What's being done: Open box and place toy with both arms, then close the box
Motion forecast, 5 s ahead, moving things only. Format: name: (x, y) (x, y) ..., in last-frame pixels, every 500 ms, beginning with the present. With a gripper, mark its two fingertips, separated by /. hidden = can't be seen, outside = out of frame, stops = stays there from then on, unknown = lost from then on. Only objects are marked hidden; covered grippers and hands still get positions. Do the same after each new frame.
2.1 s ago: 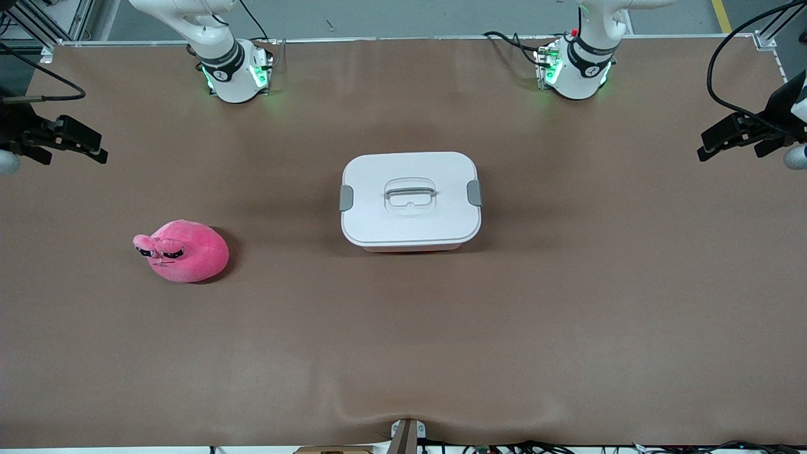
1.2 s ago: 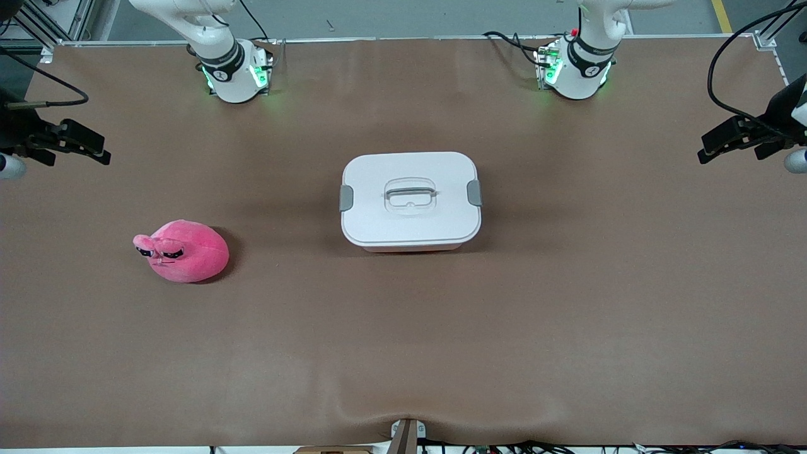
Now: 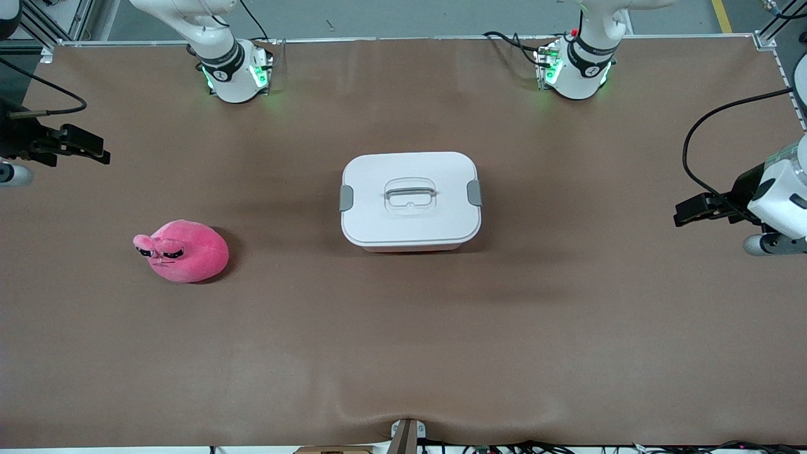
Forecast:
robot's left gripper: (680, 222)/(729, 219) (659, 232)/(706, 222) (585, 226)/(624, 203) (521, 219)/(550, 186) (479, 219)/(493, 179) (449, 216)/(451, 175) (421, 209)/(420, 171) (417, 213)/(416, 177) (408, 212)/(407, 177) (409, 205)/(409, 177) (412, 198)/(411, 177)
robot's right gripper: (58, 161)/(107, 159) (68, 168)/(116, 165) (82, 181)/(128, 177) (88, 191)/(133, 187) (104, 206)/(147, 202) (118, 225)/(159, 221) (126, 245)/(166, 240) (139, 250)/(178, 245) (147, 253)/(185, 248) (151, 250)/(187, 246) (157, 250)/(185, 247)

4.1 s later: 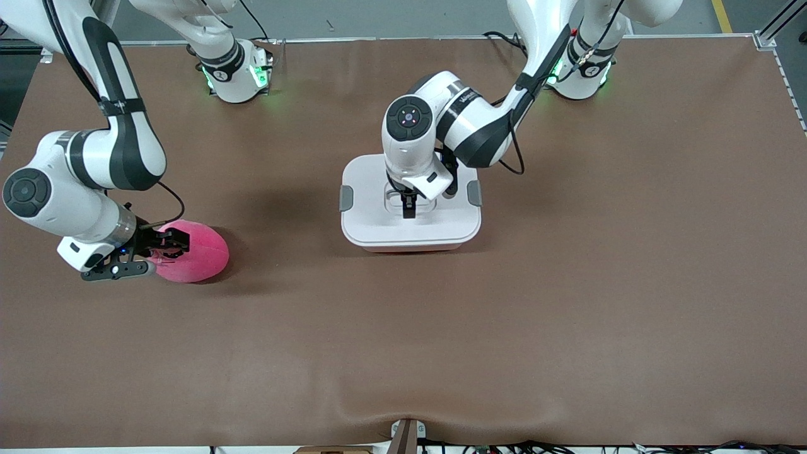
white box lid with handle: (411, 198) (411, 198) (411, 198) (411, 198) (410, 198) (410, 197) (409, 194) (409, 190) (422, 188) (457, 196) (496, 203)
pink plush toy: (184, 251) (185, 251) (186, 251) (187, 251) (190, 251) (207, 253) (216, 254) (224, 254) (245, 241) (287, 210) (320, 188)
robot's left gripper: (409, 211)/(407, 176) (410, 204)/(409, 178) (413, 195)/(412, 177) (411, 194)/(411, 184) (410, 192)/(410, 190) (409, 191)/(409, 188) (409, 190)/(409, 187) (408, 184)/(408, 182) (418, 184)/(418, 181) (457, 189)/(456, 186) (496, 194)/(496, 191)
robot's right gripper: (147, 253)/(185, 248) (153, 250)/(187, 246) (157, 250)/(185, 247) (166, 250)/(181, 248) (174, 249)/(178, 248) (184, 248)/(188, 246) (191, 251)/(196, 249) (198, 239)/(202, 236) (225, 221)/(227, 216) (291, 177)/(291, 173) (329, 162)/(329, 158)

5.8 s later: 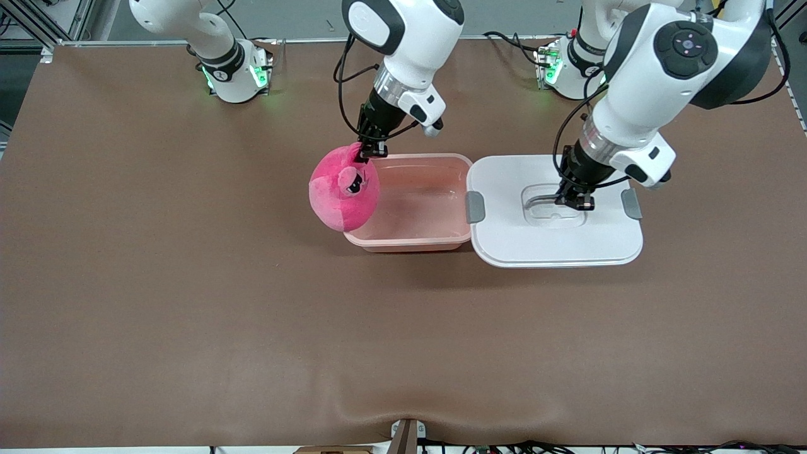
white box lid with handle: (555, 211) (571, 211) (587, 212) (590, 212) (574, 208) (551, 203) (520, 200) (488, 199) (460, 200) (436, 197) (420, 197)
pink plush toy: (344, 188) (373, 197) (402, 206) (410, 208) (411, 208) (411, 208) (411, 208) (411, 208) (411, 208) hidden hidden
robot's left gripper: (559, 203)/(559, 200) (592, 208)/(591, 205) (600, 208)/(599, 205) (599, 207)/(599, 204) (586, 204)/(585, 201) (560, 197)/(560, 194) (529, 196)/(529, 193) (494, 194)/(494, 191) (462, 194)/(461, 191) (437, 190)/(437, 188) (423, 191)/(423, 188)
robot's right gripper: (358, 160)/(357, 156) (372, 164)/(368, 143) (370, 149)/(368, 117) (256, 195)/(281, 157) (120, 209)/(164, 176) (37, 172)/(91, 149) (49, 153)/(97, 144) (50, 155)/(101, 148) (56, 161)/(109, 155) (52, 162)/(104, 160) (50, 164)/(102, 162)

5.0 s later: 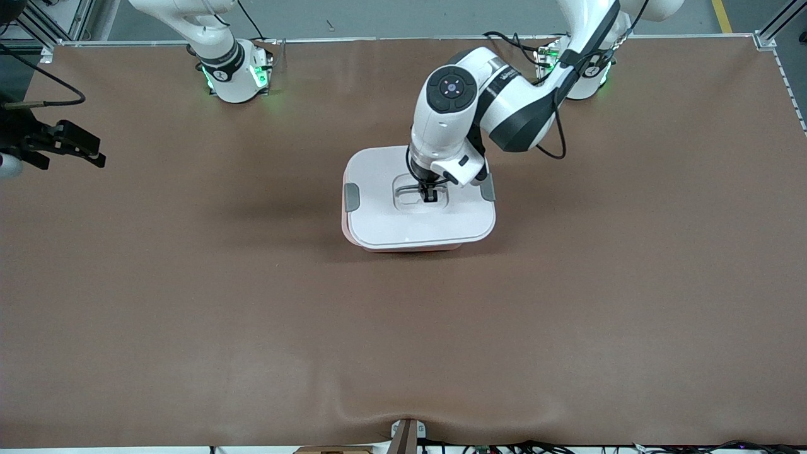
robot's left gripper: (422, 191)/(421, 188) (412, 190)/(412, 187) (413, 194)/(412, 191) (411, 196)/(410, 193) (408, 194)/(407, 192) (408, 195)/(408, 192) (409, 195)/(409, 192) (410, 194)/(410, 191) (411, 193)/(411, 190) (411, 193)/(411, 190) (412, 205)/(412, 181)
robot's right gripper: (50, 165)/(102, 163) (52, 167)/(102, 165) (47, 166)/(98, 164) (46, 163)/(96, 161) (39, 161)/(89, 161) stops

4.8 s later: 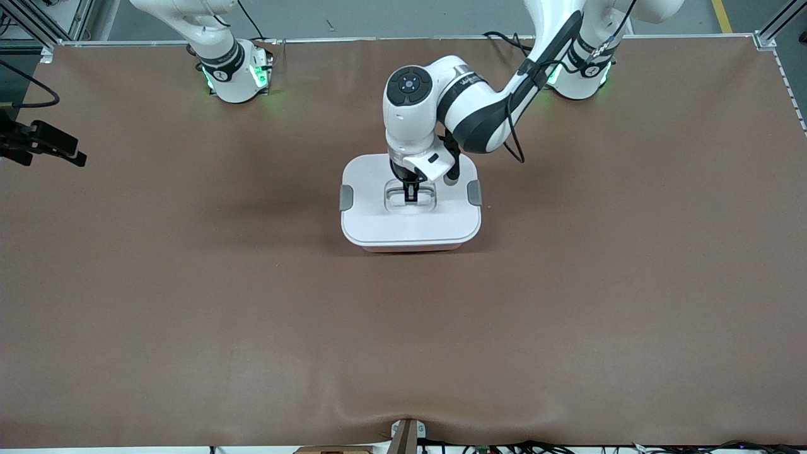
robot's left gripper: (411, 201)/(411, 184) (429, 215)/(427, 179) (466, 225)/(467, 186) (509, 232)/(516, 191) (545, 238)/(556, 197) (587, 243)/(604, 203) (626, 243)/(649, 206) (649, 213)/(686, 186) (664, 168)/(716, 157) (686, 144)/(741, 138) (691, 143)/(748, 141)

